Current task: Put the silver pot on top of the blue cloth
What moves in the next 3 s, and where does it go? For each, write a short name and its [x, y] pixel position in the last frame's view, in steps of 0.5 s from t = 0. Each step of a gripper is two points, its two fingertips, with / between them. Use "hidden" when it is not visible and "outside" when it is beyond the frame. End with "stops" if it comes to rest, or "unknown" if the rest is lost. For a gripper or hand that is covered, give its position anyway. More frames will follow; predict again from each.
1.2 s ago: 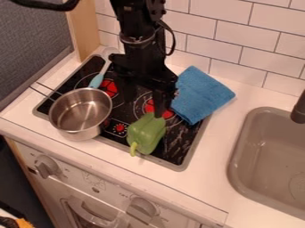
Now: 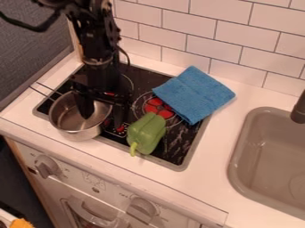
silver pot: [79, 113] [79, 113] [76, 114] [103, 92] [149, 71] [189, 76] [194, 85]
black robot gripper: [86, 118]/[118, 129] [96, 123]/[113, 130] [97, 122]/[108, 128] [126, 100]/[134, 105] [173, 81]/[180, 85] [212, 85]/[219, 89] [216, 91]/[224, 95]

